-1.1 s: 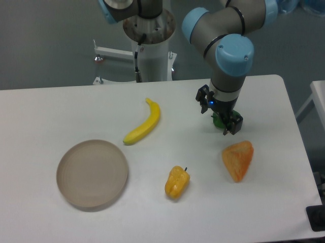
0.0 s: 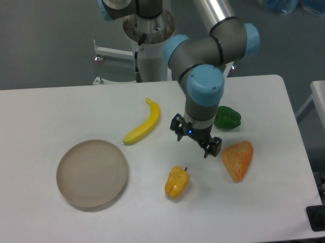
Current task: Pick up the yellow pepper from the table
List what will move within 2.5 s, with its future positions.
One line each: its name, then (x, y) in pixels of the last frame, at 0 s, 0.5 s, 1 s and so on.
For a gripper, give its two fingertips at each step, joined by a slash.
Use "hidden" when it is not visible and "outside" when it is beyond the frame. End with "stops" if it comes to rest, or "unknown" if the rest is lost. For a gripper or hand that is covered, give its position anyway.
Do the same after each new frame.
yellow pepper: (177, 182) (177, 182) (177, 182) (177, 182) (178, 177) (178, 173)
robot gripper: (179, 139)/(206, 156) (168, 159)/(195, 174) (163, 170)/(190, 184) (161, 177)/(186, 190) (165, 173)/(186, 185) (169, 171)/(186, 180)

